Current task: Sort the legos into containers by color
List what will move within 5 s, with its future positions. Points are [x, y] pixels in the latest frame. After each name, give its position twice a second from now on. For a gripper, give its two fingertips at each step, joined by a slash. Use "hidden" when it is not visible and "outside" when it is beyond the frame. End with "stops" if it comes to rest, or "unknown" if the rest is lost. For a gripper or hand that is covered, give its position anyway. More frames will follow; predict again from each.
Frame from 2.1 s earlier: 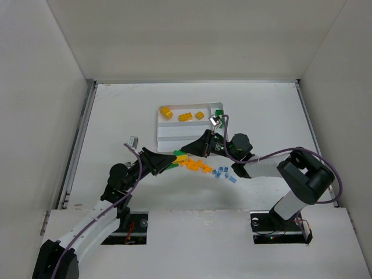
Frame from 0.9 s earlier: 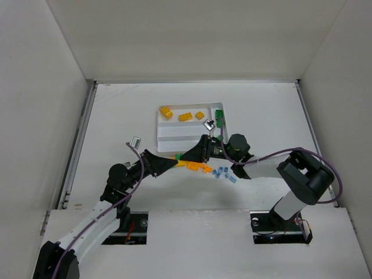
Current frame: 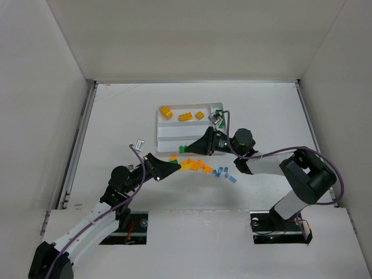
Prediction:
small green brick: [184, 149] [207, 127] [215, 122] hidden [217, 121] stops
curved yellow brick: [184, 166] [185, 168] [187, 161] [186, 157] [187, 143] [184, 130] [180, 118] stops
robot's left gripper: [179, 165]/[180, 165] [179, 166]/[181, 166] [181, 160]/[184, 159] [179, 157]/[183, 156] [180, 144]/[184, 143] [177, 126]/[182, 122] [177, 118]/[181, 115] [173, 118]/[181, 112] [163, 131]/[171, 128] [166, 159]/[175, 158] [192, 175]/[199, 177]
robot's right gripper: [185, 148]/[185, 149] [207, 126]/[208, 127] [215, 122]/[220, 123] [214, 116]/[222, 118] [224, 119]/[230, 120] [226, 137]/[229, 137] [216, 141]/[221, 141] [212, 143]/[220, 143] [201, 150]/[204, 149] [206, 151]/[209, 151] [223, 166]/[228, 166]

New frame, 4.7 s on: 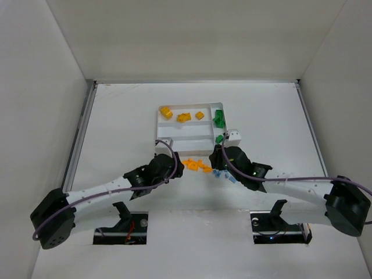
tiny light blue piece: [227, 176] hidden hidden hidden [205, 147] [206, 147] [206, 148] hidden hidden [206, 148] [206, 148]
robot's left gripper: [175, 165]/[183, 165] [199, 176]/[205, 179] [204, 177]/[210, 179] [201, 177]/[206, 179] [206, 184]/[212, 186] [214, 181]/[220, 183] [215, 174]/[222, 176] [212, 171]/[216, 172] [184, 134]/[188, 133] [178, 140]/[182, 139] [175, 142]/[183, 141]
robot's right gripper: [210, 156]/[216, 155] [225, 170]/[231, 170] [227, 175]/[229, 175] [219, 158]/[221, 158] [205, 143]/[211, 143] [220, 138]/[226, 139] [225, 145]/[231, 147] [229, 153]/[234, 155] [227, 166]/[233, 168] [222, 167]/[228, 168] [223, 165]/[227, 166]

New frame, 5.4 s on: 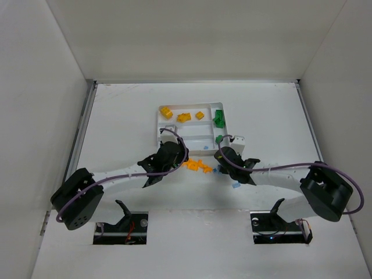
small blue brick: [214, 170] [213, 175] [212, 178] [212, 178] [212, 178] [212, 178] hidden hidden hidden hidden hidden
small blue brick: [219, 167] [212, 164] [207, 162] [207, 162] [207, 162] [207, 162] hidden hidden hidden hidden [207, 162]
robot's left gripper: [180, 149]/[188, 149] [181, 150]/[189, 150] [181, 156]/[188, 156] [181, 159]/[188, 159] [185, 165]/[192, 166] [193, 179]/[201, 182] [204, 179]/[213, 184] [207, 176]/[216, 181] [212, 176]/[215, 178] [205, 171]/[208, 174] [200, 174]/[204, 176]
robot's right gripper: [222, 164]/[225, 165] [222, 163]/[224, 163] [218, 164]/[227, 165] [222, 167]/[225, 168] [209, 146]/[212, 146] [197, 141]/[205, 141] [216, 149]/[221, 150] [231, 168]/[236, 170] [234, 176]/[237, 177] [236, 185]/[244, 188] [235, 183]/[240, 186]

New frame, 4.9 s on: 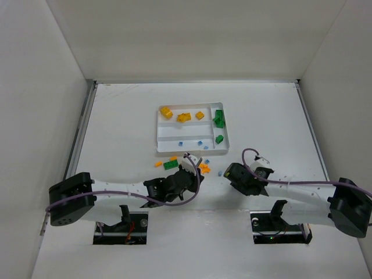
robot's left gripper: [200, 174]/[204, 176] [197, 171]/[201, 173] [193, 168]/[197, 170] [189, 165]/[193, 167] [181, 159]/[185, 160] [174, 151]/[178, 152] [174, 143]/[178, 143] [175, 143]/[179, 143] [175, 142]/[183, 142] [190, 155]/[198, 157] [192, 159]/[199, 160]
robot's right gripper: [235, 183]/[240, 187] [227, 177]/[229, 179] [222, 177]/[229, 181] [226, 180]/[229, 181] [209, 149]/[211, 149] [190, 138]/[197, 139] [200, 138]/[204, 138] [214, 161]/[222, 162] [218, 171]/[223, 172] [218, 160]/[219, 160] [206, 140]/[211, 141]

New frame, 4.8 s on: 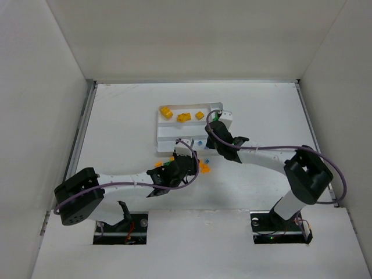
small blue brick: [207, 162] hidden hidden hidden hidden hidden hidden hidden [185, 146] stops
robot's left gripper: [191, 158]/[199, 160] [195, 162]/[202, 164] [208, 162]/[215, 165] [207, 157]/[214, 161] [208, 160]/[212, 161] [205, 143]/[209, 144] [188, 134]/[191, 134] [184, 140]/[190, 140] [170, 147]/[177, 146] [151, 161]/[159, 159] [151, 164]/[161, 161]
robot's right gripper: [209, 139]/[210, 139] [208, 137]/[212, 138] [226, 142]/[229, 143] [232, 141]/[236, 142] [233, 141]/[236, 142] [232, 142]/[236, 143] [225, 146]/[229, 147] [206, 153]/[213, 152] [201, 162]/[208, 160] [202, 166]/[208, 164] [204, 166]/[206, 166]

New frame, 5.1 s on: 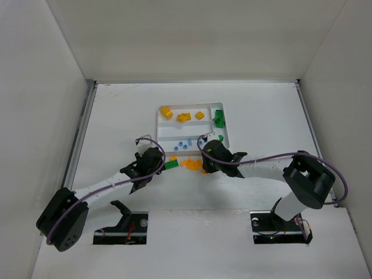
robot's left gripper: [152, 163]/[161, 161] [153, 162]/[162, 160] [154, 162]/[163, 160] [154, 163]/[164, 161] [154, 163]/[163, 162] [153, 164]/[162, 162] [155, 163]/[162, 162] [162, 137]/[169, 136] [165, 131]/[171, 130] [168, 131]/[174, 129] [167, 132]/[175, 129]
robot's right gripper: [204, 166]/[206, 165] [202, 158]/[205, 157] [201, 131]/[203, 131] [196, 125]/[204, 125] [203, 153]/[213, 152] [207, 170]/[219, 168] [205, 173]/[219, 170] [203, 173]/[216, 169] [202, 171]/[212, 168] stops

